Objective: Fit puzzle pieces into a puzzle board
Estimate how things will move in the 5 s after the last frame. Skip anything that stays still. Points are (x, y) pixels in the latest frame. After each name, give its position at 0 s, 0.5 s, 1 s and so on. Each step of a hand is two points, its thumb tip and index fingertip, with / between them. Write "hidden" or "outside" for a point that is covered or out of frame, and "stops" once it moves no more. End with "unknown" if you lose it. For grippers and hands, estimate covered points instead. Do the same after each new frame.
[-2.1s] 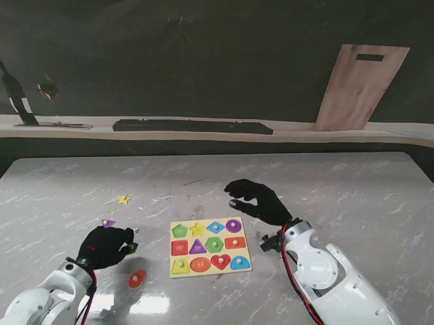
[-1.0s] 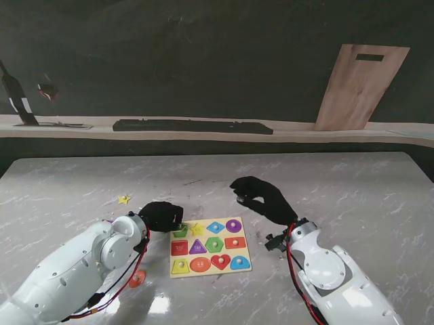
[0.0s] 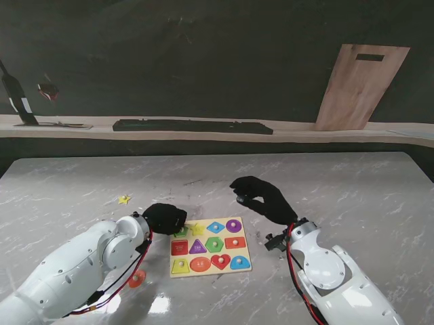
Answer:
left hand: (180, 230)/(182, 225) (178, 229)/(181, 225) (177, 230)/(180, 225) (174, 234)/(176, 224) (163, 227)/(163, 215) (125, 237)/(125, 225) (115, 241)/(112, 231) (113, 241)/(108, 232) (112, 239)/(106, 232) stops
right hand: (237, 199)/(230, 187) (238, 199)/(230, 186) (238, 198)/(231, 186) (238, 198)/(231, 186) (237, 199)/(230, 187) (229, 202)/(224, 190) stops

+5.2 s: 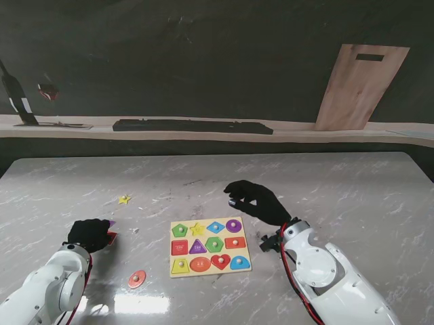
red square piece: (108, 237) (115, 244) hidden hidden hidden hidden (178, 240) (178, 241) (179, 245) stops
left hand: (111, 238)/(106, 233) (117, 244)/(113, 239) (139, 240)/(136, 235) (163, 237)/(161, 232) (174, 237)/(172, 231) (181, 237)/(180, 232) (181, 242)/(182, 236) (180, 242)/(181, 237) (180, 245)/(181, 239) stops
right hand: (229, 202)/(224, 191) (230, 202)/(224, 191) (230, 201)/(225, 190) (231, 200)/(226, 190) (232, 199)/(227, 189) (235, 198)/(229, 187) stops

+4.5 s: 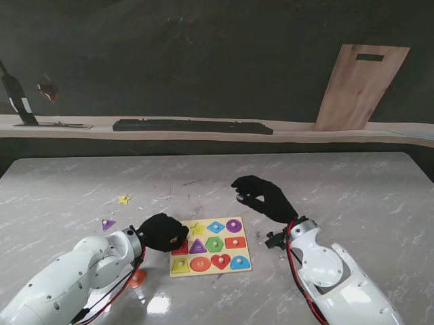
left hand: (180, 245)/(182, 240) (181, 246)/(184, 240) (179, 245)/(182, 236) (177, 243)/(179, 232) (165, 231)/(164, 217) (145, 229)/(140, 215) (125, 222)/(118, 211) (115, 221)/(112, 212) (105, 220)/(106, 212) (105, 223)/(106, 215) (105, 225)/(107, 218)
right hand: (237, 197)/(231, 186) (237, 197)/(231, 186) (238, 197)/(232, 186) (239, 196)/(233, 186) (240, 196)/(234, 186) (235, 198)/(229, 188) (230, 200)/(224, 190) (228, 201)/(223, 191) stops

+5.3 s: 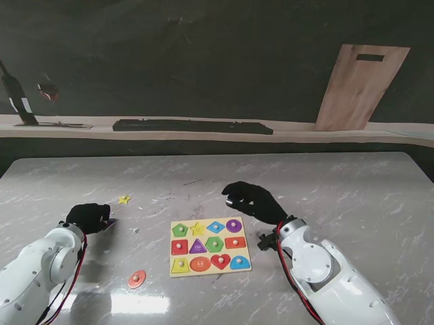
purple triangle piece: (107, 224) (106, 224) (106, 230) (128, 227) (156, 223) (180, 222) (192, 231) (196, 240) (197, 248) stops
left hand: (106, 225)/(107, 219) (106, 224)/(109, 219) (106, 231)/(108, 225) (127, 228)/(128, 222) (154, 224)/(156, 219) (177, 222)/(180, 218) (190, 230)/(194, 225) (194, 238)/(199, 234) (195, 246)/(201, 242) stops
right hand: (227, 202)/(222, 193) (227, 201)/(222, 192) (228, 200)/(224, 191) (230, 199)/(225, 190) (232, 197)/(227, 188) stops

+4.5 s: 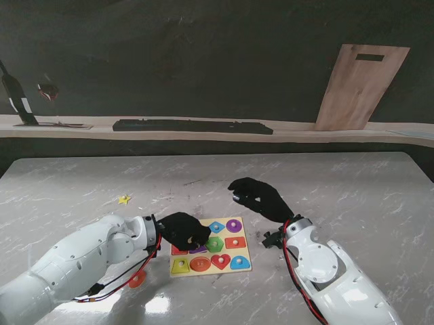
left hand: (196, 246)/(203, 243) (196, 247)/(203, 244) (197, 248)/(203, 245) (197, 248)/(204, 245) (198, 247)/(205, 244) (197, 246)/(203, 244) (197, 246)/(204, 244) (197, 246)/(204, 243) (197, 251)/(203, 244) (197, 249)/(207, 237) (202, 241)/(209, 227)

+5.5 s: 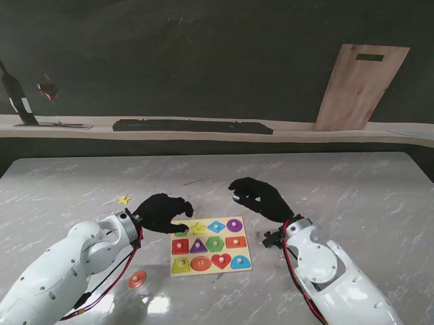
yellow star piece: (124, 200) hidden hidden (124, 200) (125, 199) (124, 200) (122, 201) (121, 204) (121, 205) (127, 211) (141, 215)
left hand: (188, 228)/(190, 216) (157, 220)/(159, 207) (142, 212)/(144, 201) (127, 205)/(130, 195) (122, 200)/(126, 192) (122, 202)/(125, 195) (120, 204)/(122, 197) (119, 203)/(121, 199) (120, 205)/(122, 200) (125, 210)/(127, 206) (140, 214)/(142, 210)

